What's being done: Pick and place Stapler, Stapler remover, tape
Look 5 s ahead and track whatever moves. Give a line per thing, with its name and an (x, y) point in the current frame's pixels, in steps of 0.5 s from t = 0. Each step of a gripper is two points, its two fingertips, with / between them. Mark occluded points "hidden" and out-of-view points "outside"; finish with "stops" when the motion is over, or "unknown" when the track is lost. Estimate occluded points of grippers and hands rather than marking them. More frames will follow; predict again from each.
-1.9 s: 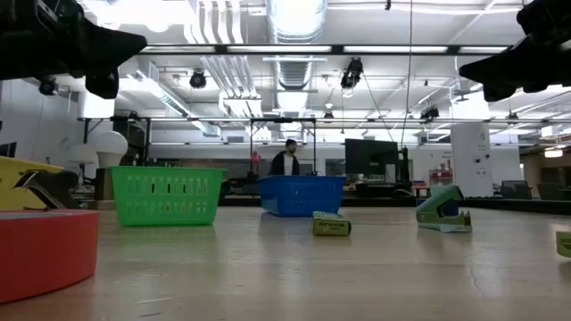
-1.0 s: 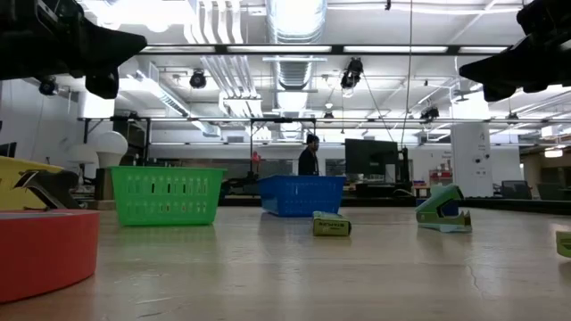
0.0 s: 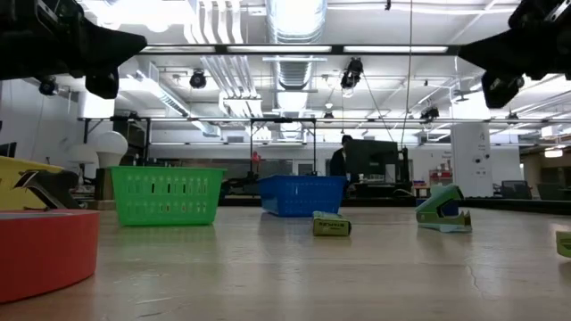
blue tape roll: (437, 208) (437, 208) (437, 208) (437, 208) (437, 207) (413, 182) (348, 147) (302, 152) hidden hidden hidden
robot's right gripper: (458, 57)/(458, 57) (453, 158)/(455, 163) (426, 167)/(438, 171) (418, 197)/(429, 196) (426, 212)/(434, 210) (404, 187)/(405, 187) (333, 129)/(335, 130) (290, 151)/(292, 152) (284, 179)/(287, 179) stops

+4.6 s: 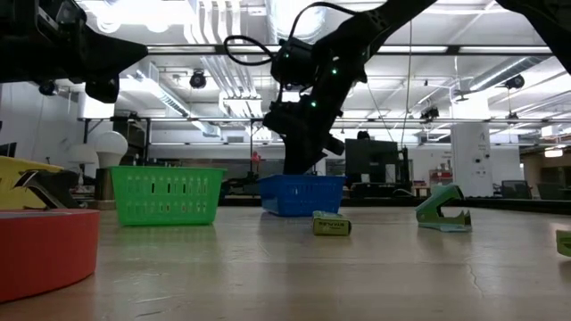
red tape roll: hidden hidden hidden hidden hidden hidden hidden hidden (445, 141) (353, 126) (304, 138)
robot's right gripper: (285, 180)/(288, 180) (282, 180)/(290, 181) (307, 150)/(316, 153) (396, 122)/(402, 131) outside outside outside outside (468, 148)/(469, 150) (336, 109)/(337, 110) (298, 159)/(300, 160)

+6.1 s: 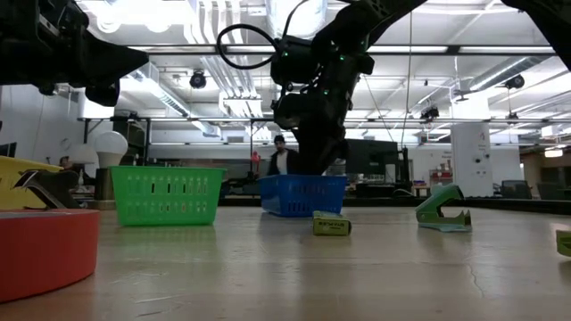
robot's left gripper: (146, 65)/(145, 64) (146, 65)/(145, 64) (146, 66)/(145, 64) (146, 67)/(145, 65) (146, 70)/(145, 68) (146, 30)/(145, 27) (183, 70)/(185, 66) (195, 127)/(213, 121) (182, 180)/(200, 181) (178, 193)/(193, 196) (189, 183)/(192, 183)
robot's right gripper: (301, 183)/(305, 185) (288, 154)/(298, 163) (308, 123)/(315, 132) (359, 113)/(359, 114) (388, 56)/(388, 56) (415, 91)/(415, 91) (398, 80)/(398, 80) (390, 69)/(390, 69) (387, 64)/(387, 64) (388, 67)/(388, 67) (390, 71)/(390, 71)

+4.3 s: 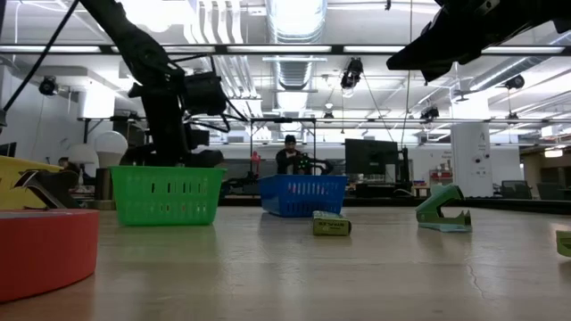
pink tape roll: hidden hidden hidden (276, 132) (283, 146) (291, 163) (298, 177) hidden hidden hidden hidden
robot's left gripper: (178, 190)/(195, 193) (185, 191)/(189, 192) (214, 152)/(219, 151) (274, 113)/(277, 110) (297, 143)/(301, 139) (294, 160)/(299, 157) (290, 164)/(300, 159) (295, 122)/(304, 108) (245, 74)/(235, 42) (144, 118)/(104, 75) (69, 201)/(0, 177)
robot's right gripper: (388, 66)/(388, 66) (389, 68)/(389, 68) (389, 71)/(389, 71) (389, 70)/(389, 70) (389, 69)/(389, 69) (390, 72)/(390, 72) stops

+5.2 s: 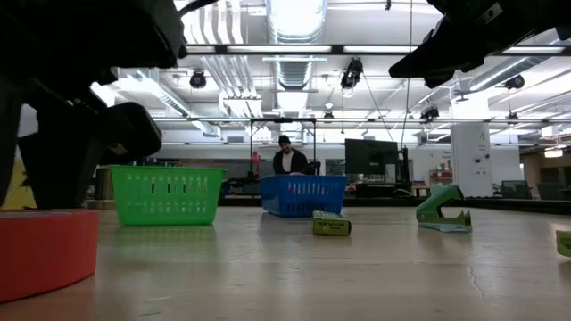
red tape roll: (37, 254) (36, 239) (193, 183) (274, 135) (302, 147) (309, 165) (311, 174) stops
robot's left gripper: (60, 226)/outside (80, 250)/(34, 246) (215, 182)/(214, 181) (276, 113)/(280, 114) (294, 142)/(299, 142) (301, 157)/(306, 157) (295, 156)/(309, 155) (322, 124)/(336, 119) (328, 122)/(338, 114) (184, 126)/(192, 102) (119, 141)/(117, 119)

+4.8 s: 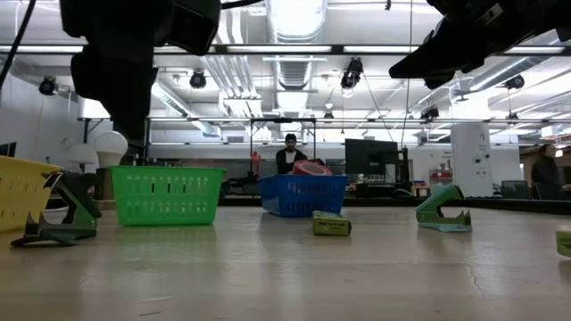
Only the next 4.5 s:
black staple remover: (62, 210) (62, 210) (62, 210) (62, 210) (62, 210) (60, 210) (108, 168) (147, 135) hidden hidden
robot's left gripper: (137, 134)/(143, 112) (63, 168)/(42, 156) (77, 162)/(66, 156) (102, 159)/(92, 154) (99, 172)/(88, 169) (89, 190)/(79, 190) (110, 179)/(110, 179) (196, 86)/(196, 86) (197, 127)/(197, 127) (202, 138)/(205, 140)
robot's right gripper: (390, 75)/(390, 75) (390, 74)/(390, 74) (390, 73)/(390, 73) (390, 73)/(390, 73) (390, 73)/(390, 73) (390, 73)/(390, 73) (389, 73)/(389, 73) (389, 72)/(389, 73) (390, 74)/(390, 74) (402, 94)/(402, 94)

